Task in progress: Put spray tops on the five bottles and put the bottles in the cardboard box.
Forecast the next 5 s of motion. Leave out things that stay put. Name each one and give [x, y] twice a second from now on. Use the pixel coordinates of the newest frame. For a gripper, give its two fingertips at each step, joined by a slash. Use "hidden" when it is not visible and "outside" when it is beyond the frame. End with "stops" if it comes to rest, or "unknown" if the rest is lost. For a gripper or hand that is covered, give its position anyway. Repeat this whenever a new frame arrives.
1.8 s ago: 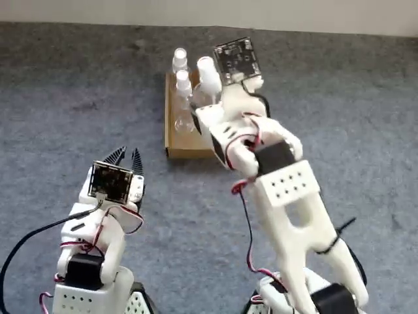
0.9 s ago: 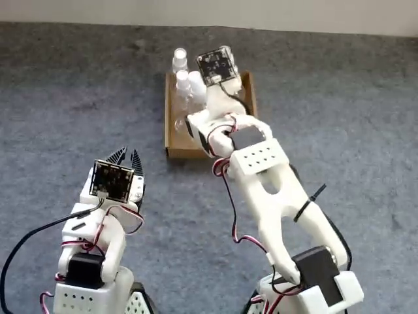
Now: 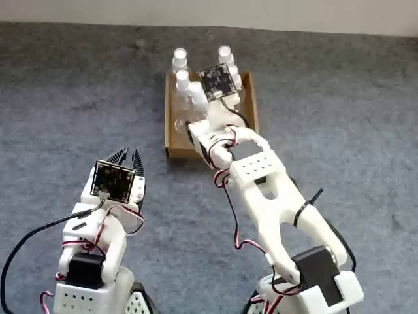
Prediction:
left gripper: [127, 147]/[136, 149] [128, 147]/[136, 149] [128, 147]/[136, 150] [129, 147]/[137, 150] [129, 147]/[137, 149] [129, 147]/[137, 149] [128, 151]/[136, 153] [122, 166]/[129, 167] [107, 178]/[112, 179] [95, 190]/[101, 190] [99, 212]/[104, 212]
right gripper: [193, 126]/[212, 121] [192, 128]/[212, 124] [192, 131]/[213, 126] [192, 133]/[214, 128] [193, 134]/[216, 129] [205, 152]/[229, 146] [228, 184]/[250, 178] [251, 205]/[269, 201] [262, 212]/[278, 210] [263, 222]/[278, 219] [263, 222]/[278, 219]

